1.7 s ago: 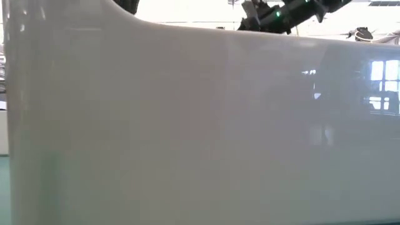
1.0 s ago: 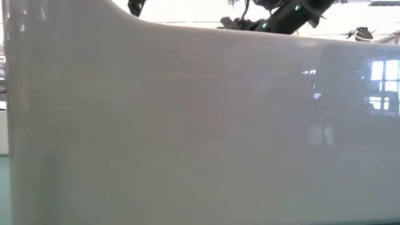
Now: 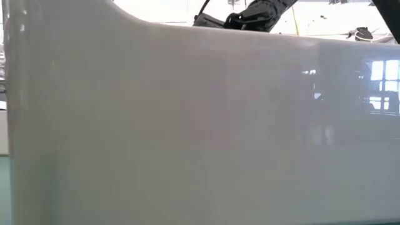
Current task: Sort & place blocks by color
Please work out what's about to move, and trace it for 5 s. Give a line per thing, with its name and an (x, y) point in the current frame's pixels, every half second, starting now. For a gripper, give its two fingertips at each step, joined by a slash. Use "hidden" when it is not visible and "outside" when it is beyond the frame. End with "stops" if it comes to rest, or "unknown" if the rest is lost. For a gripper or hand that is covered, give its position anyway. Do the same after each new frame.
right gripper: (200, 137)/(219, 141) (200, 141)/(219, 145) (200, 144)/(218, 147) (201, 144)/(214, 147) (201, 145)/(211, 147) (201, 138)/(210, 141) (190, 98)/(199, 104) (172, 26)/(179, 36) outside outside outside

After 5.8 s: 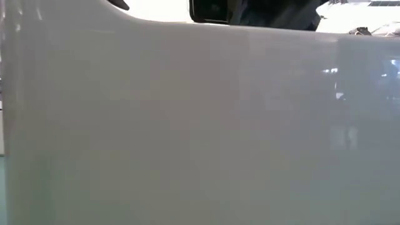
white plastic bin: (202, 121) (216, 100) (221, 126) stops
left gripper: (127, 21)/(129, 9) (126, 21)/(128, 11) (126, 22)/(127, 12) (125, 24)/(127, 14) (125, 25)/(127, 15) (124, 26)/(126, 17) (124, 26)/(126, 17) (124, 27)/(126, 17) (119, 31)/(122, 23) stops
right gripper: (219, 69)/(238, 91) (203, 47)/(216, 72) (181, 0)/(179, 16) (184, 43)/(189, 55) (188, 85)/(199, 95) (191, 128)/(209, 134) (192, 130)/(206, 135) (191, 120)/(199, 125) (175, 65)/(181, 74) outside outside

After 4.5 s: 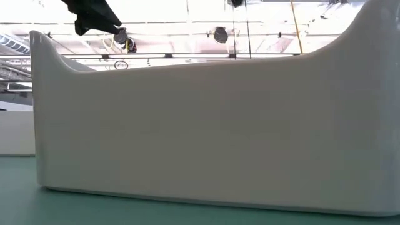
left gripper: (119, 33)/(121, 25) (119, 33)/(121, 25) (119, 33)/(121, 25) (118, 34)/(122, 26) (118, 36)/(123, 27) (125, 53)/(132, 46) (127, 57)/(134, 50) (141, 32)/(142, 27) (154, 6)/(151, 3) outside outside
right gripper: outside outside outside outside (241, 0)/(241, 0) (236, 10)/(237, 31) (216, 32)/(215, 56) (203, 42)/(205, 64) (202, 65)/(213, 82) (212, 108)/(231, 118) (218, 128)/(236, 134)

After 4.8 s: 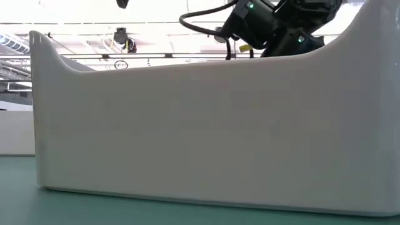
flat wooden block: hidden hidden hidden hidden (202, 13) hidden hidden hidden (205, 2) (201, 3) hidden
left gripper: outside outside outside (153, 4)/(151, 1) (154, 4)/(151, 1) outside outside outside (198, 2)/(196, 0) (195, 5)/(196, 0) outside
right gripper: (219, 125)/(241, 131) (216, 133)/(230, 138) (204, 102)/(213, 108) (194, 54)/(201, 61) (197, 8)/(207, 13) (200, 4)/(207, 6) (203, 0)/(206, 0) (201, 0)/(205, 2) (200, 0)/(205, 3) (209, 19)/(219, 21) (225, 44)/(238, 49)

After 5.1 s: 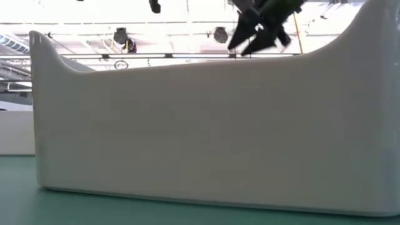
left gripper: outside outside (62, 91)/(72, 91) (44, 82)/(64, 82) (9, 47)/(31, 45) outside outside outside outside outside outside
right gripper: (228, 49)/(241, 55) (227, 41)/(237, 56) (225, 34)/(233, 57) (220, 15)/(226, 44) (221, 12)/(226, 41) (222, 13)/(225, 40) (222, 13)/(225, 40) (222, 14)/(225, 40) (222, 14)/(225, 40) (220, 18)/(225, 42) (220, 18)/(225, 42)

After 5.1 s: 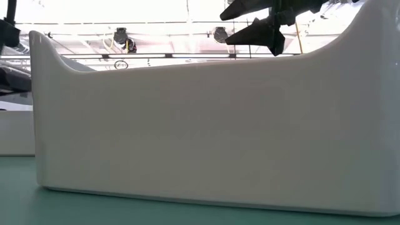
thick wooden block: hidden (1, 103) (138, 22) (187, 6) (204, 4) hidden hidden hidden hidden (236, 8) (273, 13)
left gripper: outside (0, 100)/(0, 91) (125, 17)/(149, 14) (177, 4)/(191, 2) (198, 3)/(202, 0) outside outside outside outside (217, 4)/(216, 0) (216, 1)/(212, 0)
right gripper: (220, 18)/(225, 42) (220, 18)/(225, 42) (221, 19)/(226, 43) (215, 22)/(221, 42) (208, 20)/(214, 37) (201, 2)/(202, 19) (201, 0)/(201, 8) (207, 0)/(204, 10) (212, 0)/(207, 12) (230, 3)/(227, 17) (267, 9)/(271, 25)

